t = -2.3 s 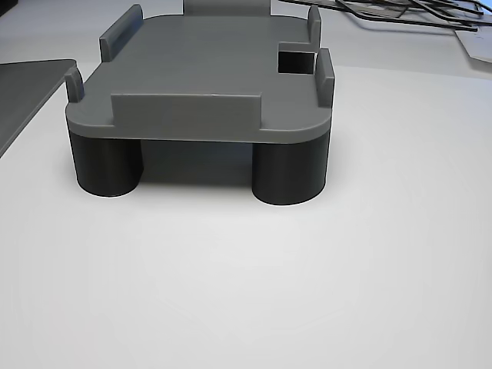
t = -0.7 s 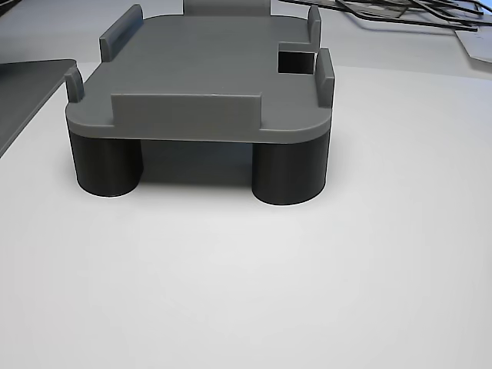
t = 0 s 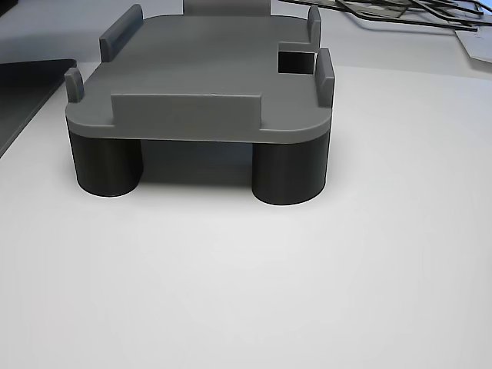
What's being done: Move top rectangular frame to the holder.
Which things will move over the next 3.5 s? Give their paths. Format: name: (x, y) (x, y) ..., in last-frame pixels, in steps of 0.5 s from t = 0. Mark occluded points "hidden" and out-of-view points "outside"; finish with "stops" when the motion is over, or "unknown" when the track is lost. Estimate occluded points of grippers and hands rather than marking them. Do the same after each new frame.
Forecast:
black rectangular frame with tan tape: hidden hidden (198, 5) (203, 17) (208, 30) (210, 41) (210, 51) (210, 59)

